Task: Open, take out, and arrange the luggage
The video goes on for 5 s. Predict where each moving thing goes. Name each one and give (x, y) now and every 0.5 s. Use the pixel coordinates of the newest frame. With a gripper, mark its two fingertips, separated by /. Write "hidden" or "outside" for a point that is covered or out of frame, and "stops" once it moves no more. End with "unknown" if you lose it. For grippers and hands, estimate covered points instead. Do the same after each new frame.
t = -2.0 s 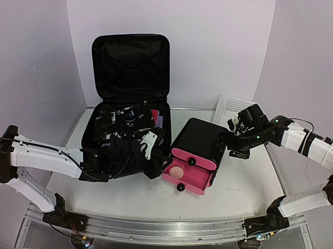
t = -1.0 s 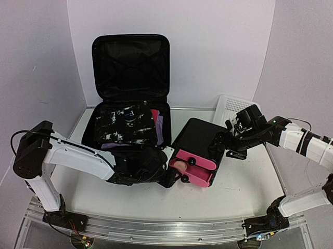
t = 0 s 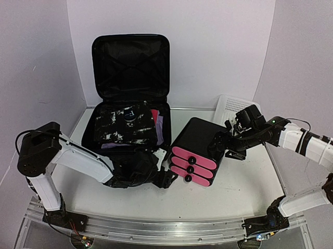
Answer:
pink bottom drawer: (192, 173) (192, 173) (192, 173) (192, 173) (192, 172) (190, 173) (185, 177) (182, 181) stops
robot's left gripper: (164, 169)/(177, 176) (166, 181)/(178, 191) (177, 173)/(190, 183) (181, 173)/(192, 182) (181, 173)/(189, 179) (183, 174)/(188, 178) (176, 182)/(180, 186) (171, 187)/(179, 197) (151, 159)/(166, 172) (110, 106)/(128, 103) (119, 119)/(134, 120)

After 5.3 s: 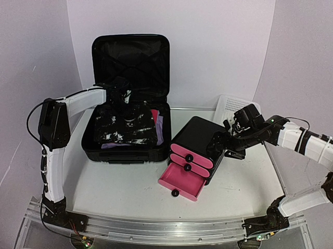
pink bottom drawer: (182, 182) (182, 182) (182, 182) (182, 182) (182, 182) (182, 182) (182, 182) (182, 182) (182, 182) (184, 180) (187, 176)
round dark compact: (130, 115) (126, 109) (135, 130) (158, 181) (173, 176) (174, 173) (172, 171) (172, 175) (172, 180) (172, 180) hidden
robot's left gripper: (122, 116)/(135, 117) (125, 117)/(136, 119) (122, 116)/(133, 118) (153, 177)/(160, 190) (170, 167)/(180, 179) (167, 169)/(178, 178) (166, 168)/(177, 177) (165, 165)/(179, 177) (157, 162)/(168, 170) (156, 186)/(161, 190) (171, 177)/(177, 180)

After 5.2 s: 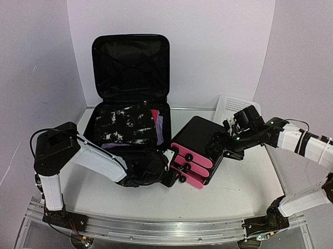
black drawer cabinet: (199, 149) (200, 148) (202, 148) (203, 148) (203, 148) (203, 148) (203, 148) (204, 148) (220, 154) (239, 158) (241, 159)
pink middle drawer: (192, 162) (193, 161) (193, 160) (193, 159) (194, 159) (194, 159) (194, 159) (195, 160) (217, 169) (244, 174) (247, 174)
pink bottom drawer: (188, 174) (189, 172) (190, 170) (191, 169) (192, 168) (192, 168) (192, 168) (193, 168) (214, 177) (240, 182) (243, 182)
robot's left gripper: (174, 172)/(180, 175) (174, 167)/(183, 171) (170, 172)/(173, 173) (177, 170)/(181, 171) (182, 167)/(187, 168) (158, 161)/(170, 169) (158, 113)/(172, 115) (177, 136)/(187, 136) (194, 147)/(204, 147) (220, 160)/(231, 159) (206, 153)/(221, 149)
robot's right gripper: (206, 148)/(223, 155) (206, 148)/(224, 155) (206, 148)/(224, 155) (206, 148)/(224, 155) (206, 147)/(224, 155) (218, 154)/(237, 157) (222, 156)/(242, 158) (227, 156)/(246, 158) (229, 156)/(249, 158) (244, 154)/(265, 156) (249, 155)/(269, 156)

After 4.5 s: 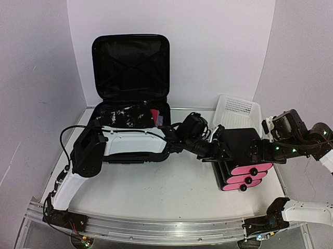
black drawer cabinet: (240, 158) (242, 159) (249, 159) (258, 161) (261, 163) (261, 163) (261, 163) (261, 163) (260, 164) (258, 162) (258, 162)
pink middle drawer: (246, 174) (247, 174) (251, 175) (259, 178) (262, 179) stops
pink bottom drawer: (241, 182) (243, 182) (246, 183) (253, 185) (257, 186) stops
white plastic basket: (237, 118) (237, 118) (238, 119) (238, 119) (238, 120) (239, 122) (239, 123) (239, 123) (232, 121) (223, 129) (223, 130)
robot's left gripper: (221, 160)/(232, 159) (206, 149)/(221, 144) (229, 152)/(239, 148) (240, 161)/(249, 158) (225, 169)/(237, 170) (149, 127)/(162, 131) (122, 134)/(140, 141) (125, 130)/(144, 137) (126, 131)/(146, 138) (129, 132)/(149, 138) (130, 134)/(150, 141)
robot's right gripper: (246, 154)/(266, 156) (249, 155)/(269, 156) (250, 155)/(270, 156) (250, 154)/(270, 156) (248, 155)/(268, 156) (217, 134)/(236, 126) (217, 132)/(229, 121) (218, 138)/(223, 133) (205, 129)/(208, 127) (183, 128)/(196, 128) (197, 141)/(211, 133)

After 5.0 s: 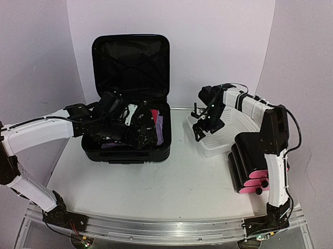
white plastic basket: (223, 130) (223, 130) (216, 128) (205, 129) (201, 130) stops
black-and-white patterned garment: (126, 125) (126, 125) (126, 125) (126, 125) (120, 125) (117, 125) (117, 125) (117, 125) (116, 124) stops
folded red shirt: (132, 126) (132, 126) (132, 126) (132, 126) (126, 126) (123, 126) hidden hidden (123, 126) stops
folded purple garment: (133, 131) (133, 131) (133, 131) (133, 131) (127, 132) stops
robot's left gripper: (130, 134)/(150, 141) (124, 134)/(145, 137) (109, 134)/(130, 133) (109, 136)/(129, 134) (110, 137)/(130, 136) (128, 121)/(146, 122) (135, 120)/(153, 128) (134, 128)/(146, 135) (137, 128)/(139, 129) (134, 124)/(135, 125) (135, 128)/(136, 128)
robot's right gripper: (197, 141)/(211, 133) (194, 143)/(199, 142) (182, 135)/(185, 135) (170, 135)/(174, 135) (162, 136)/(170, 137) (160, 136)/(177, 138) (181, 127)/(199, 130) (180, 130)/(198, 132) (169, 124)/(185, 132) (152, 109)/(164, 122) (135, 116)/(143, 128)

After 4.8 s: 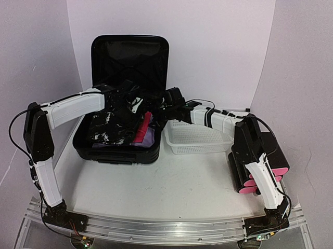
black-and-white patterned garment: (114, 124) (114, 125) (115, 126) (116, 125) (120, 123) (146, 120) (173, 121) (191, 125) (194, 125) (195, 126) (197, 128)
robot's left gripper: (135, 127)/(136, 128) (134, 129)/(135, 129) (125, 121)/(135, 125) (97, 106)/(110, 110) (95, 106)/(109, 109) (94, 106)/(108, 108) (99, 109)/(112, 111) (102, 112)/(115, 114) (104, 112)/(116, 114) stops
robot's right gripper: (139, 112)/(149, 125) (131, 120)/(136, 129) (131, 121)/(131, 123) (129, 118)/(130, 120) (126, 111)/(127, 113) (148, 105)/(149, 106) (186, 106)/(187, 108) (205, 114)/(206, 116) (205, 115)/(206, 117) (204, 120)/(205, 121) (208, 124)/(209, 124)

